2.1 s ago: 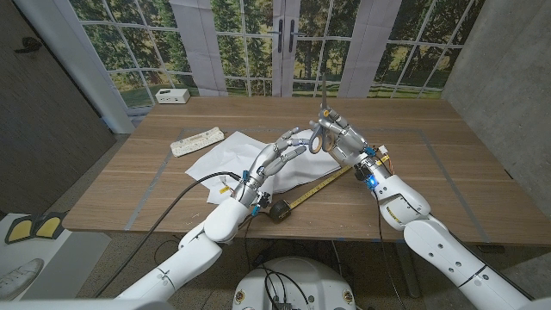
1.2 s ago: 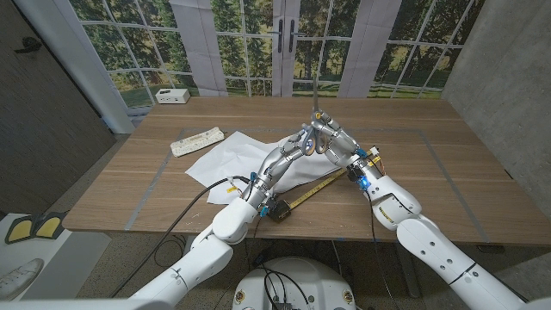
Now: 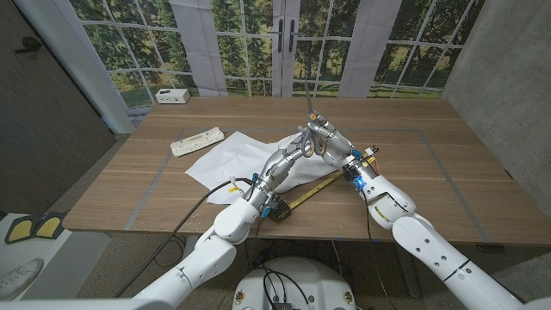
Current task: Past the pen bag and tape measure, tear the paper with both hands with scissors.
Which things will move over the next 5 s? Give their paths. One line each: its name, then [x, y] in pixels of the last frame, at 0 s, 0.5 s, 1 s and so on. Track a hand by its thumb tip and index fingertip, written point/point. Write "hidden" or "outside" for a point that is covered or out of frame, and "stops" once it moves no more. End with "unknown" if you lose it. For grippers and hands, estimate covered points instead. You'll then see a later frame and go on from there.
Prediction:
right robot hand: [309, 124]/[313, 115] [309, 124]/[313, 115] [308, 124]/[310, 113] [308, 125]/[310, 114] [309, 126]/[311, 115] [311, 126]/[313, 117] [313, 127]/[317, 118] [315, 127]/[320, 117] stops

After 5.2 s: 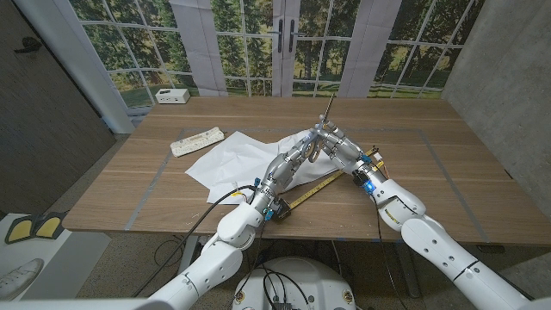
grey and yellow scissors: [317, 138] [315, 138] [313, 138] [311, 138] [309, 139] [307, 140] [305, 142] [304, 143] [304, 143] [296, 146] [295, 146]
left robot hand: [309, 138]/[316, 145] [309, 139]/[317, 147] [310, 140]/[319, 149] [309, 141]/[319, 151] [308, 142]/[319, 151] [307, 143]/[318, 152] [305, 145]/[317, 154] [303, 147]/[316, 156] stops
right robot hand: [316, 130]/[321, 119] [311, 131]/[317, 120] [307, 131]/[313, 121] [303, 132]/[309, 121] [302, 132]/[308, 121] [300, 132]/[306, 122] [299, 134]/[304, 123] [298, 136]/[302, 125] [296, 135]/[300, 124] [295, 137]/[298, 121] [300, 135]/[304, 118]

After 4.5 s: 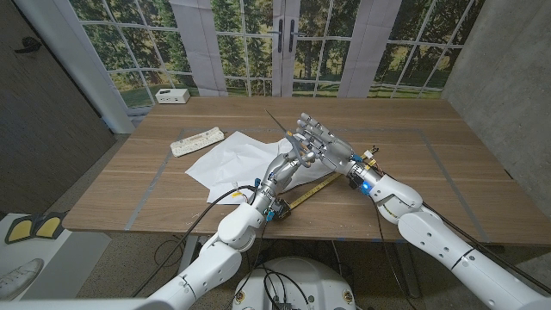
grey and yellow scissors: [296, 146] [295, 146] [291, 144] [286, 141] [279, 138] [273, 135] [272, 134] [274, 131] [277, 126] stops
left robot hand: [300, 148]/[314, 155] [300, 148]/[315, 155] [297, 145]/[311, 147] [293, 142]/[307, 139] [290, 142]/[304, 137] [286, 142]/[301, 136] [284, 141]/[301, 136] [284, 140]/[301, 137] [284, 139]/[299, 137] [282, 138]/[296, 137] [282, 135]/[292, 137]
right robot hand: [295, 137]/[298, 121] [300, 135]/[304, 118] [311, 126]/[316, 109] [321, 117]/[327, 101] [323, 116]/[330, 99] [324, 116]/[330, 100] [325, 117]/[331, 101] [326, 117]/[332, 100] [327, 117]/[333, 99] stops

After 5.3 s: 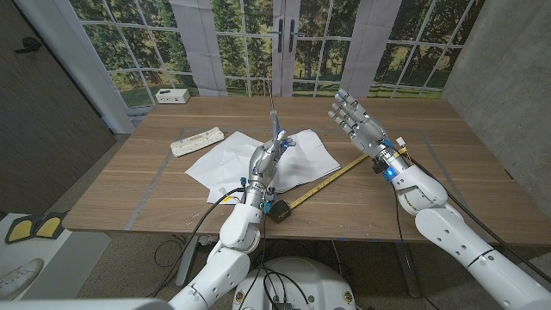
grey and yellow scissors: [275, 121] [268, 125] [264, 125] [262, 127] [262, 130] [263, 129] [262, 127] [257, 130] [253, 133] [247, 137] [244, 141]
left robot hand: [283, 132]/[291, 139] [274, 129]/[288, 140] [271, 128]/[287, 139] [267, 127]/[286, 139] [263, 125]/[290, 138] [262, 122]/[291, 137] [260, 120]/[291, 137] [254, 123]/[288, 140] [246, 126]/[284, 145] [240, 130]/[279, 148] [237, 135]/[276, 152]
right robot hand: [329, 113]/[335, 96] [329, 111]/[335, 94] [328, 109]/[334, 92] [327, 108]/[334, 91] [329, 106]/[335, 89] [330, 106]/[336, 89] [334, 106]/[340, 89] [340, 108]/[343, 92] [343, 111]/[343, 97] [340, 117]/[337, 103] [329, 125]/[328, 110]

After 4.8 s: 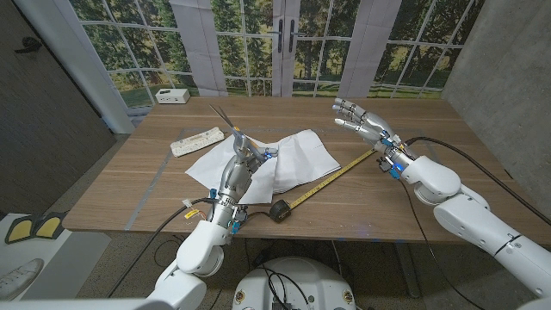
grey and yellow scissors: [244, 139] [243, 144] [241, 147] [240, 150] [242, 156] [244, 163] [244, 165] stops
left robot hand: [237, 133]/[276, 151] [236, 138]/[276, 155] [235, 142]/[274, 158] [234, 145]/[273, 160] [236, 152]/[275, 167] [239, 158]/[279, 176] [239, 161]/[279, 179] stops
right robot hand: [335, 121]/[333, 107] [321, 132]/[319, 116] [308, 142]/[305, 124] [297, 148]/[292, 128] [289, 154]/[282, 131] [281, 159]/[273, 134] [276, 165]/[265, 140] [271, 170]/[259, 146] [266, 177]/[254, 154] [262, 181]/[247, 160] [262, 182]/[246, 164]

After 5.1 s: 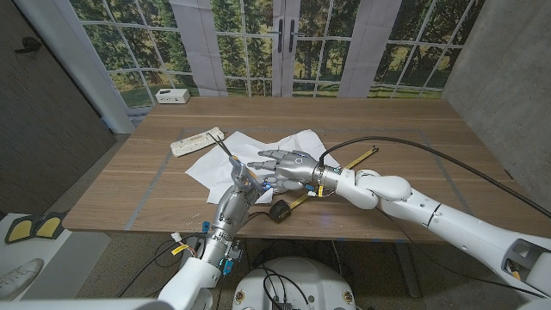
white paper sheet: [244, 171] [244, 171] [244, 171] [244, 171] [244, 171] [244, 174] [246, 170] [250, 160] [257, 150] [266, 141] [271, 145]
right robot hand: [263, 183]/[247, 164] [263, 183]/[249, 166] [263, 183]/[251, 168] [264, 183]/[253, 170] [265, 183]/[259, 178] [265, 183]/[259, 180] [273, 174]/[259, 169] [278, 159]/[264, 155] [284, 146]/[271, 142] [289, 138]/[276, 133] [292, 132]/[278, 127]

